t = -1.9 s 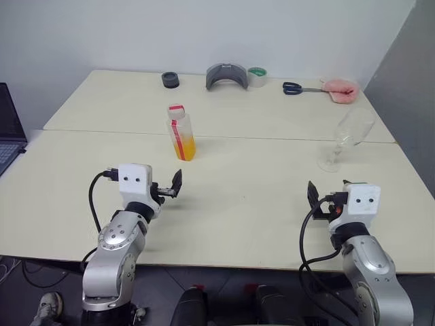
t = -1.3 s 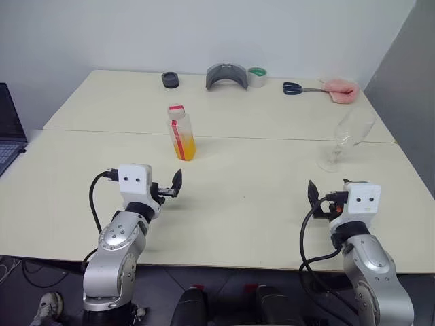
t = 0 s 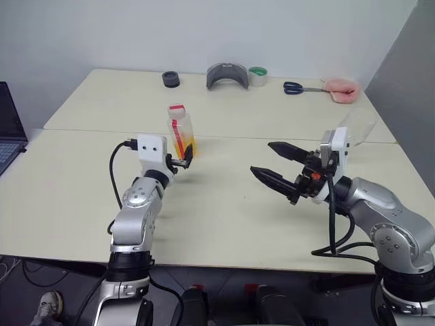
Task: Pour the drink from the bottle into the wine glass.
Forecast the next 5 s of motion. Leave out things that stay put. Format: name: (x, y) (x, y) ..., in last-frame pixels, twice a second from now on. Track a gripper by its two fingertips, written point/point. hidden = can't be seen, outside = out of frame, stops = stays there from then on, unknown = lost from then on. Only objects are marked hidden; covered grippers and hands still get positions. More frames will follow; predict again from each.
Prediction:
clear bottle of orange drink: (181, 134) (181, 134) (181, 134) (181, 134) (181, 134) (187, 134) (220, 136) (246, 153) (248, 153) (244, 155) (241, 157)
white bottle cap with red stripe: (176, 111) (176, 111) (176, 111) (176, 111) (176, 111) (183, 110) (219, 111) (250, 128) (251, 127) (247, 127) (243, 127)
left gripper: (158, 141)/(191, 143) (161, 134)/(193, 137) (162, 129)/(194, 131) (168, 117)/(198, 120) (168, 119)/(197, 121) (178, 117)/(198, 119) (215, 117)/(234, 123) (248, 137)/(263, 148) stops
right gripper: (250, 167)/(268, 143) (251, 164)/(270, 141) (251, 158)/(273, 137) (254, 160)/(275, 141) (253, 160)/(275, 141) (247, 159)/(270, 140) (248, 136)/(272, 118) (241, 127)/(265, 111) (237, 134)/(260, 118) (236, 133)/(253, 118) (235, 133)/(246, 117)

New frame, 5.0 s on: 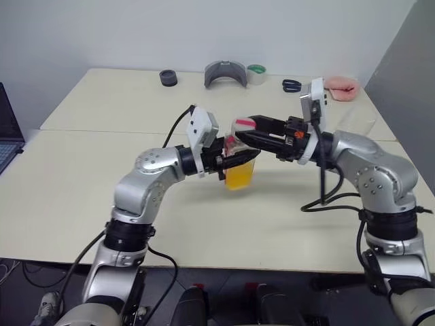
clear bottle of orange drink: (241, 157) (243, 174) (249, 162) (255, 156) (252, 157) (245, 160) (239, 164) (241, 157) (244, 154) (246, 152) (247, 151)
white bottle cap with red stripe: (243, 127) (248, 145) (251, 133) (258, 126) (256, 127) (249, 129) (242, 131) (244, 125) (247, 122) (249, 120) (250, 119)
left gripper: (249, 137)/(261, 151) (256, 156)/(265, 172) (257, 144)/(268, 158) (260, 138)/(273, 151) (259, 139)/(271, 153) (257, 142)/(266, 157) (254, 145)/(261, 161) (252, 138)/(262, 153) (252, 136)/(263, 150) (253, 134)/(265, 147) (254, 133)/(266, 146)
right gripper: (235, 133)/(246, 117) (246, 151)/(252, 125) (240, 143)/(259, 120) (238, 125)/(261, 110) (242, 125)/(258, 111) (248, 133)/(260, 113) (253, 141)/(262, 115) (241, 133)/(260, 108) (233, 123)/(257, 101) (232, 120)/(259, 100) (243, 126)/(268, 105)

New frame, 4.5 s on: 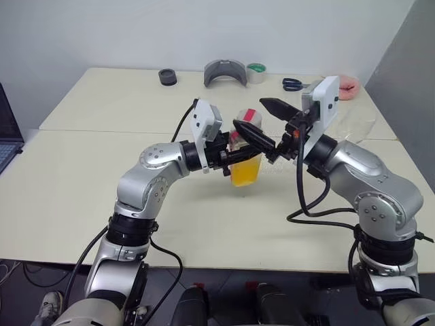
white bottle cap with red stripe: (249, 120) (250, 119) (249, 119) (250, 120) (251, 120) (251, 118) (257, 116) (257, 115) (260, 111) (262, 109) (269, 95)
left gripper: (253, 134)/(265, 147) (254, 133)/(266, 146) (254, 132)/(267, 145) (254, 133)/(266, 147) (255, 133)/(267, 147) (256, 132)/(268, 146) (262, 132)/(275, 147) (264, 132)/(275, 148) (266, 132)/(276, 147) (266, 131)/(277, 147) (268, 142)/(276, 159)
right gripper: (232, 120)/(259, 100) (243, 126)/(268, 105) (253, 130)/(276, 108) (244, 137)/(263, 113) (233, 124)/(249, 106) (232, 116)/(244, 104) (239, 118)/(247, 102) (240, 120)/(243, 102) (243, 115)/(246, 99) (245, 111)/(247, 96) (251, 97)/(255, 84)

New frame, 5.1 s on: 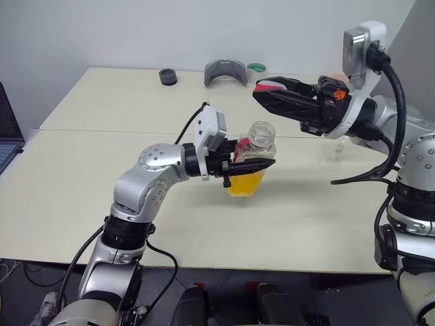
clear bottle of orange drink: (251, 160) (245, 158) (241, 154) (239, 151) (212, 134) (164, 115) (165, 133) (165, 135) stops
white bottle cap with red stripe: (271, 92) (298, 131) (313, 190) (309, 198) stops
left gripper: (268, 144)/(276, 161) (259, 141)/(268, 157) (253, 136)/(264, 151) (250, 132)/(262, 147) (214, 116)/(230, 125) (152, 98)/(174, 99) (154, 116)/(174, 117) (154, 119)/(177, 120) (150, 131)/(182, 132) (155, 149)/(186, 153) (175, 167)/(201, 178)
right gripper: (252, 94)/(256, 81) (282, 130)/(290, 121) (301, 185)/(315, 181) (291, 188)/(320, 180) (272, 180)/(294, 161) (247, 169)/(263, 140) (238, 164)/(254, 134) (238, 157)/(256, 129) (240, 158)/(257, 131) (251, 175)/(270, 151) (273, 188)/(295, 171)

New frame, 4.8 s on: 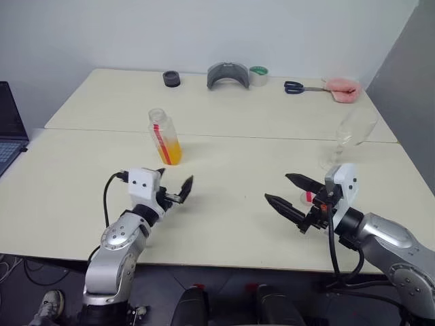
clear bottle of orange drink: (164, 137) (164, 137) (163, 137) (163, 137) (163, 137) (153, 140) (156, 139) (155, 140) (156, 139) stops
white bottle cap with red stripe: (309, 198) (308, 198) (308, 198) (307, 198) (307, 198) (300, 195) hidden hidden hidden (302, 196) hidden
clear wine glass: (347, 139) (347, 139) (347, 139) (347, 138) (348, 138) (298, 120) (245, 131) (232, 137) stops
left gripper: (165, 168)/(193, 175) (189, 166)/(212, 181) (212, 164)/(231, 187) (226, 163)/(242, 191) (226, 161)/(241, 189) (196, 167)/(218, 190) (155, 189)/(187, 204) (145, 191)/(179, 203) (126, 172)/(162, 176) (118, 156)/(155, 156) (127, 146)/(163, 147)
right gripper: (264, 194)/(285, 175) (285, 178)/(310, 165) (305, 162)/(334, 156) (320, 151)/(348, 149) (331, 144)/(342, 142) (283, 129)/(290, 128) (235, 139)/(241, 137) (219, 152)/(237, 143) (239, 180)/(255, 158) (250, 197)/(263, 169) (250, 190)/(263, 164)

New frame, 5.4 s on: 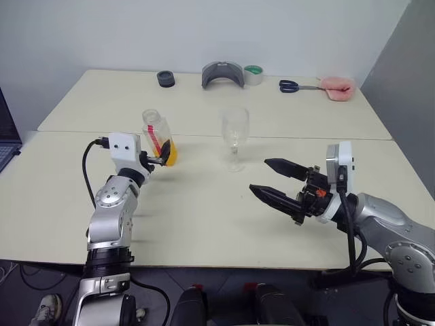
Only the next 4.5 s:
clear bottle of orange drink: (160, 138) (161, 138) (162, 137) (170, 123) (184, 102) (195, 96) (202, 98) (208, 100) (208, 90) (207, 84)
left gripper: (135, 139)/(169, 139) (142, 135)/(172, 136) (149, 130)/(174, 131) (161, 115)/(182, 119) (185, 90)/(201, 102) (202, 82)/(212, 98) (210, 85)/(215, 102) (216, 88)/(217, 107) (217, 79)/(213, 98) (217, 73)/(210, 92)
right gripper: (249, 185)/(264, 160) (249, 182)/(265, 157) (249, 181)/(266, 156) (254, 169)/(275, 144) (258, 155)/(283, 132) (258, 150)/(283, 127) (256, 148)/(281, 125) stops

